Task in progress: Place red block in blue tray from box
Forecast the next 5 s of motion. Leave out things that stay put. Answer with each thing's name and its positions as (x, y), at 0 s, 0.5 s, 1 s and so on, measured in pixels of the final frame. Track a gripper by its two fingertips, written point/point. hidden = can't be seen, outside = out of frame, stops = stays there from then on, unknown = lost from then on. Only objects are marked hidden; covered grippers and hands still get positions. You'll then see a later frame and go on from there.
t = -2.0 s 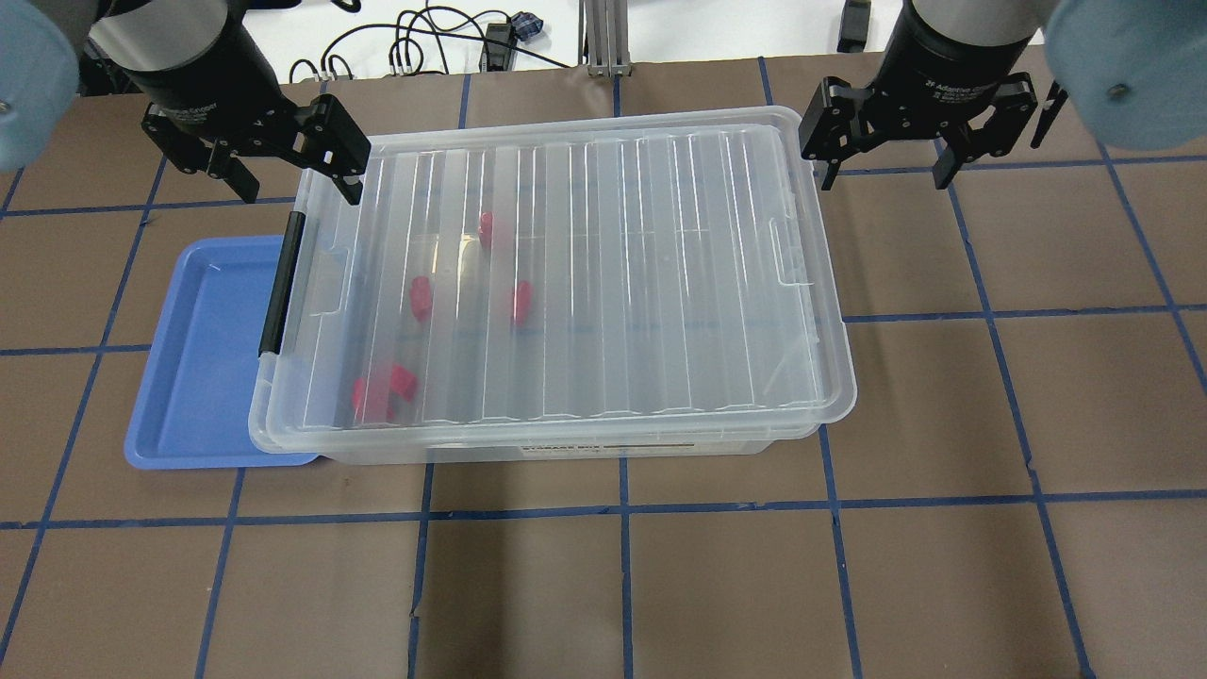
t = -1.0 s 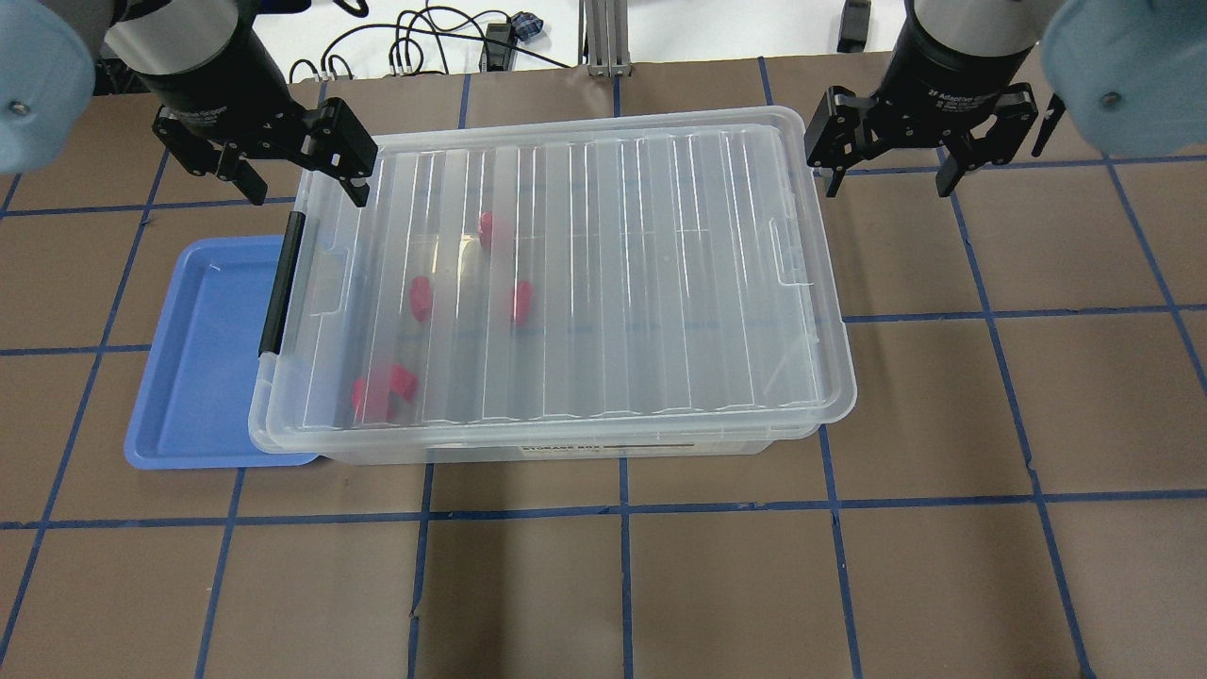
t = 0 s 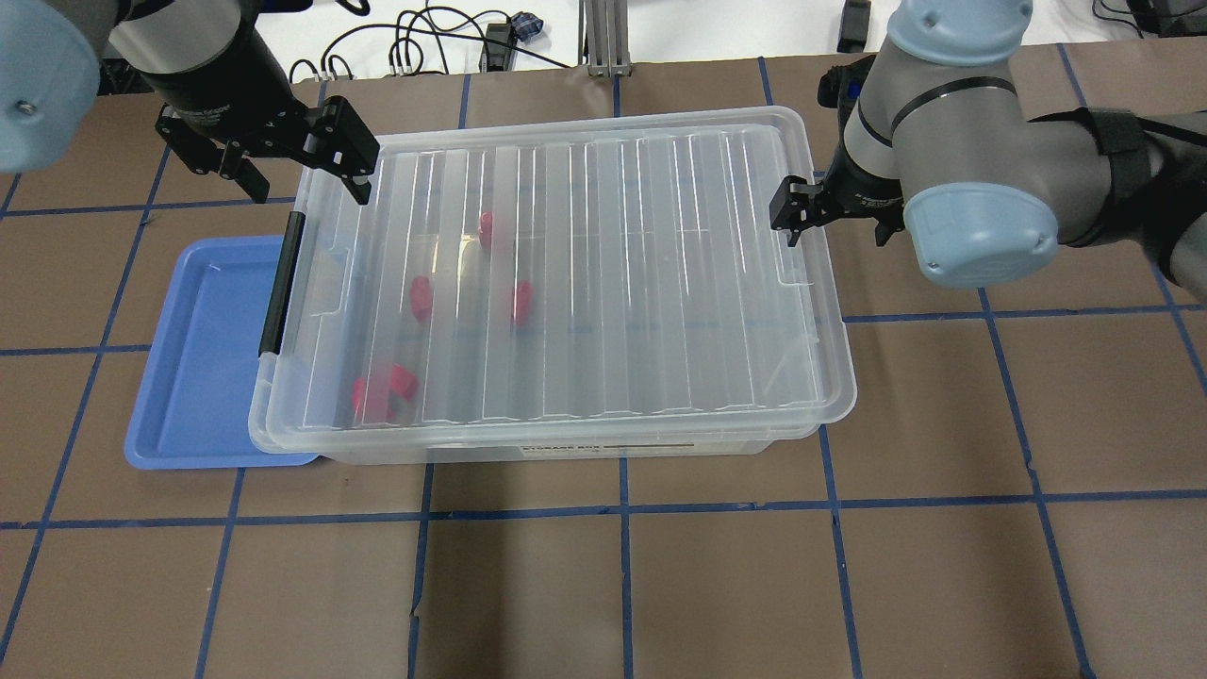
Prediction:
clear plastic lid: (556, 277) (569, 277) (666, 275) (716, 275) (751, 276) stops
robot's left gripper: (270, 196)/(363, 196) (270, 194)/(363, 195) (255, 194)/(351, 194) (258, 197)/(353, 197) (276, 202)/(368, 201) (325, 225)/(406, 219) (365, 267)/(436, 257) (381, 289)/(448, 276) (391, 303)/(455, 291) (397, 313)/(459, 302) (418, 309)/(443, 305)
robot's right gripper: (798, 235)/(878, 235) (841, 241)/(925, 236) (916, 241)/(1006, 234) (986, 243)/(1081, 242) (1010, 249)/(1108, 250) (1017, 247)/(1116, 249) (1004, 192)/(1111, 188) (874, 164)/(976, 163) (846, 177)/(945, 179) stops

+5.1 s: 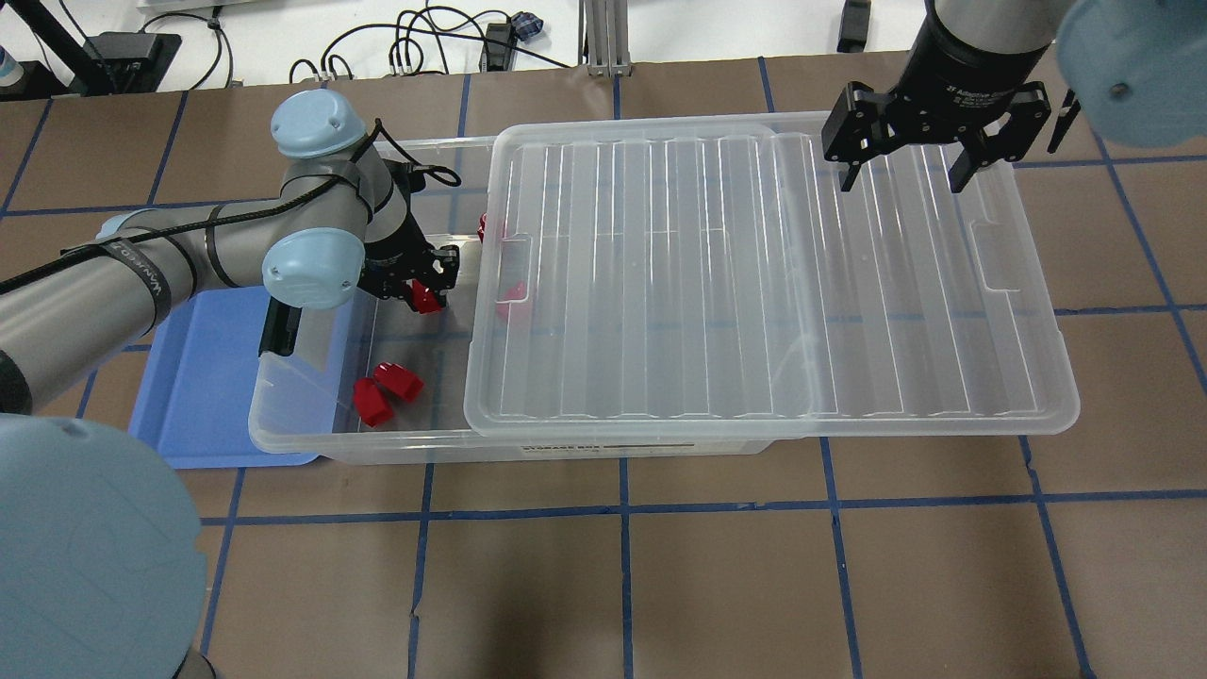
clear plastic lid: (760, 277) (760, 277) (760, 277) (760, 277) (760, 277) (760, 277) (760, 277) (760, 277) (760, 277) (760, 277) (730, 276)
red block: (424, 294) (408, 262) (339, 257) (270, 253) (219, 258) (233, 294) (249, 323) (255, 332) stops
robot's left gripper: (419, 306)/(442, 302) (409, 269)/(433, 265) (375, 226)/(403, 222) (277, 224)/(305, 221) (207, 271)/(231, 270) (232, 314)/(254, 314) (220, 310)/(257, 312) (194, 273)/(252, 276) (278, 213)/(363, 215) (303, 216)/(401, 215) (231, 189)/(331, 177)
robot's right gripper: (849, 182)/(949, 183) (849, 181)/(949, 183) (850, 181)/(950, 182) (850, 181)/(950, 183) (855, 179)/(955, 181) (919, 167)/(1019, 172) (1046, 180)/(1149, 171) (1132, 228)/outside (1125, 269)/outside (1067, 277)/(1150, 268) (1014, 265)/(1097, 261)

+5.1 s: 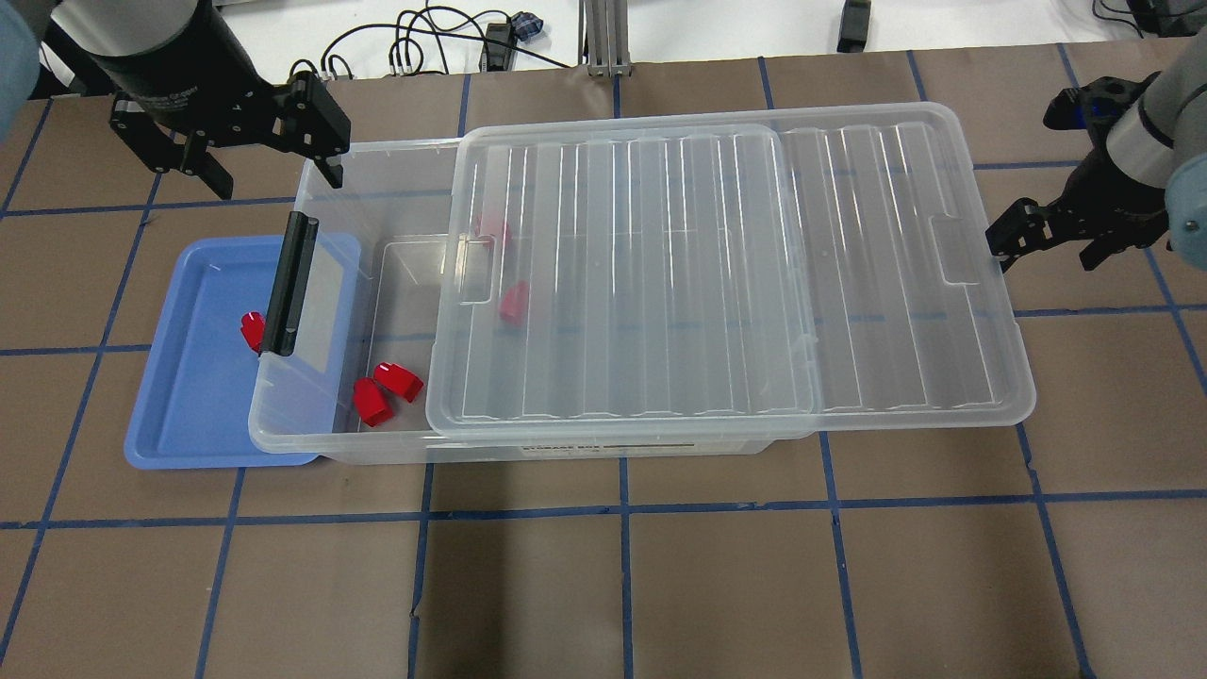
clear plastic lid: (722, 275) (646, 277) (578, 279) (568, 279) stops
robot's left gripper: (234, 190)/(335, 179) (249, 195)/(350, 185) (250, 197)/(350, 187) (251, 198)/(351, 188) (250, 197)/(351, 188) (250, 198)/(351, 188) (250, 198)/(350, 188) (250, 199)/(351, 190) (260, 201)/(361, 194) stops
robot's right gripper: (1003, 263)/(1086, 260) (914, 253)/(997, 252) (852, 251)/(934, 248) (851, 209)/(936, 204) (833, 154)/(930, 144) (820, 161)/(918, 152) stops

